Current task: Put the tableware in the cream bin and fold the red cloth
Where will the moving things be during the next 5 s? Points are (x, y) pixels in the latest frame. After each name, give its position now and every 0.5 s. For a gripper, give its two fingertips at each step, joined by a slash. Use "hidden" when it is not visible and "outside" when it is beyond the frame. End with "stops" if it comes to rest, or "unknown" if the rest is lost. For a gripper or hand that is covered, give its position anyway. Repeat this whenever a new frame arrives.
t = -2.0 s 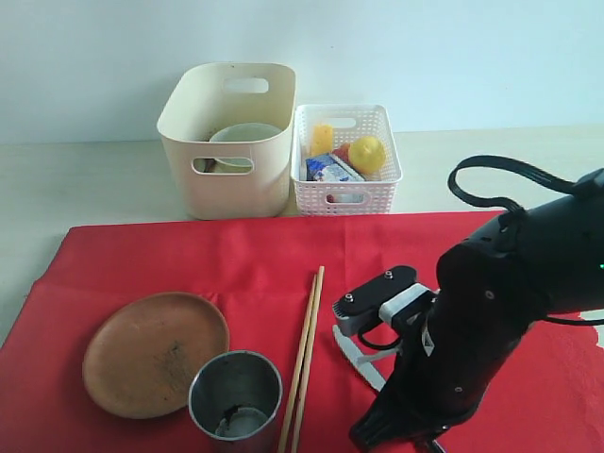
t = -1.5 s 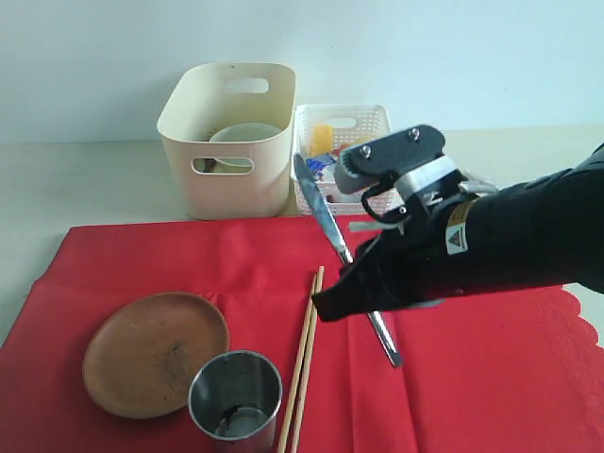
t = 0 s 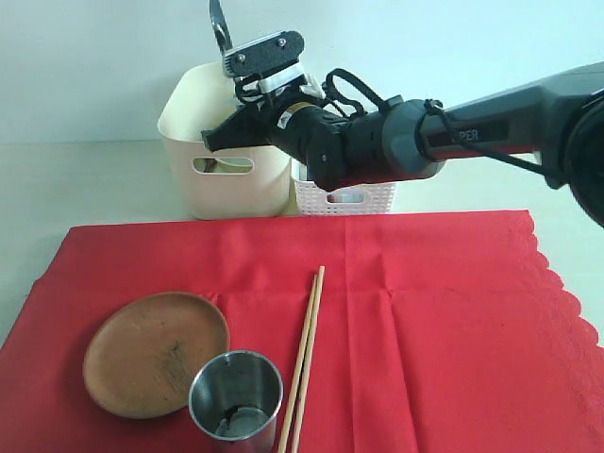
silver table knife: (235, 77) (226, 111) (217, 144) (215, 151) stops
steel cup: (236, 404) (236, 404) (236, 404) (236, 404) (236, 404) (236, 404) (237, 403) (241, 401) (246, 389) (249, 331) (257, 203)
robot's right gripper: (239, 102)/(248, 99) (221, 100)/(263, 76) (198, 197)/(240, 181) (272, 287)/(309, 264) (240, 354)/(278, 318) (257, 397)/(297, 360) (239, 396)/(280, 362) (244, 407)/(282, 375) (268, 386)/(271, 383) (259, 316)/(263, 313) (271, 208)/(276, 205)

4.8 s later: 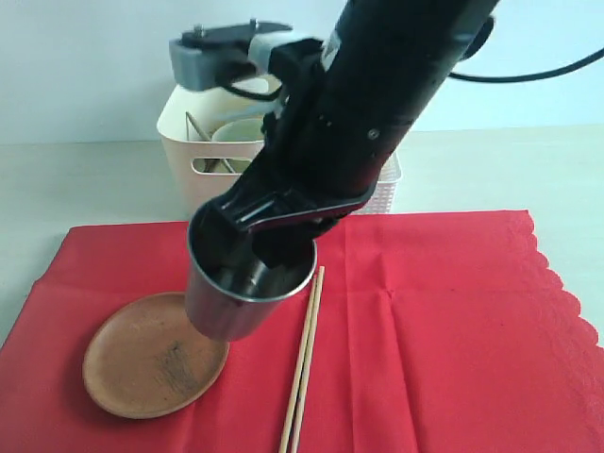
steel cup: (247, 269) (272, 104) (267, 68) (261, 53) (251, 80) (243, 120) (246, 140) stops
robot's right gripper: (263, 255)/(267, 252) (290, 104)/(295, 102) (313, 71)/(318, 68) (254, 50)/(258, 48) (262, 68)/(265, 67) (263, 117)/(267, 115) (250, 96)/(284, 83) (283, 57)/(324, 47) (258, 128)/(298, 116) (205, 215)/(242, 199) (196, 303)/(233, 291)

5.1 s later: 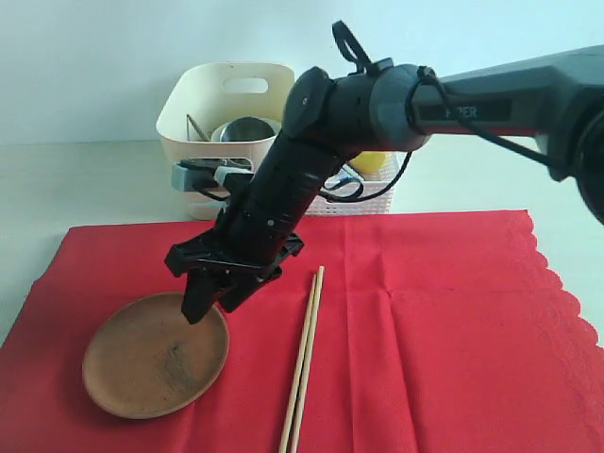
steel cup: (247, 143) (247, 143) (247, 143) (247, 143) (247, 143) (247, 143) (247, 143) (247, 143) (237, 158) stops
brown wooden plate: (156, 355) (156, 355) (154, 357) (150, 353) (147, 283) (190, 145) (248, 61) (236, 73) (230, 135) (229, 147) (229, 147)
pale green bowl: (248, 144) (248, 144) (248, 144) (248, 144) hidden hidden (248, 144) (248, 144) (235, 128) (232, 124) (232, 124)
robot's right gripper: (188, 315)/(225, 305) (194, 314)/(230, 304) (182, 334)/(218, 327) (203, 335)/(215, 333) (185, 238)/(193, 236) (246, 105)/(253, 105) (305, 46)/(312, 47) (279, 66)/(285, 68) (271, 83)/(298, 96) (262, 63)/(287, 75) (279, 111)/(279, 111)

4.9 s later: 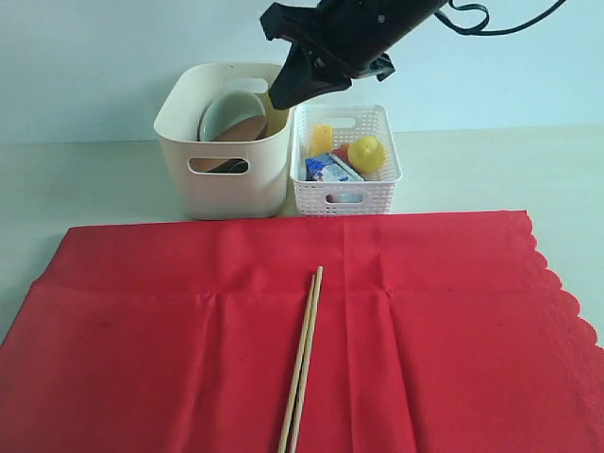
pair of wooden chopsticks: (302, 365) (302, 365) (302, 365) (302, 365) (302, 365) (302, 365) (302, 365) (302, 365) (299, 351) (279, 278) (249, 194)
robot's right gripper: (275, 103)/(276, 103) (321, 147)/(322, 147) (366, 246)/(366, 246) (319, 288)/(319, 288) (339, 345)/(340, 345) (293, 390)/(322, 375) (278, 390)/(325, 372) (274, 384)/(321, 376) (297, 376)/(312, 372) (295, 326)/(311, 322) (240, 213)/(258, 211)

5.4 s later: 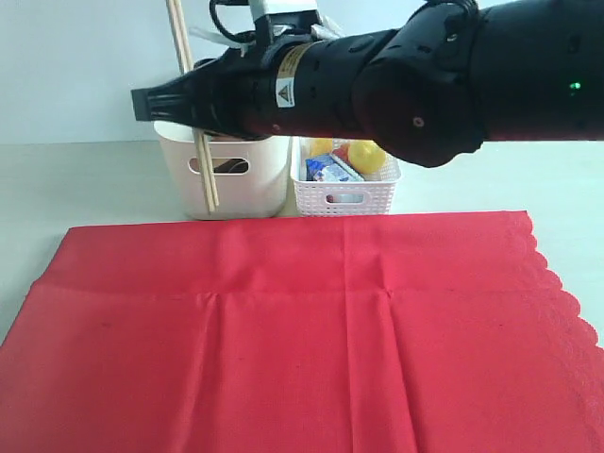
pair of wooden chopsticks: (192, 94) (243, 42) (209, 94) (181, 135) stops
robot's right gripper: (183, 103)/(200, 102) (240, 30)/(253, 29) (238, 115)/(251, 111) (240, 100)/(277, 91) (314, 104)/(354, 95) (475, 45)/(531, 32) outside outside outside (589, 303)/outside (583, 300)/outside

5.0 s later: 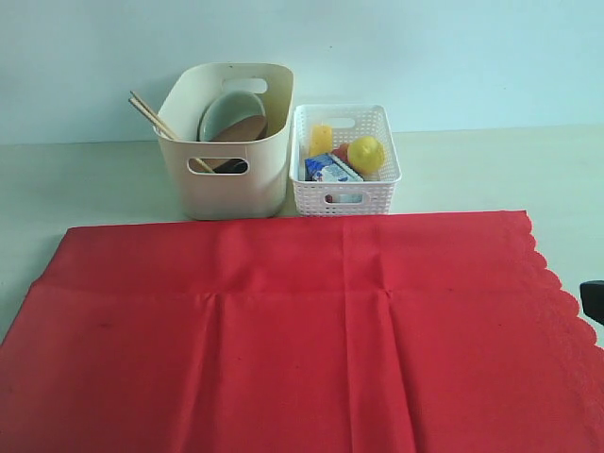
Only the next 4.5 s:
robot's left gripper: outside outside outside outside outside outside outside/(10, 295) outside/(58, 307) (29, 352)/(81, 328) (46, 372)/(92, 342)
robot's right gripper: (583, 300)/outside (580, 297)/outside (583, 295)/outside (598, 284)/outside (595, 287)/outside (585, 308)/outside (589, 332)/outside (588, 338)/outside stops

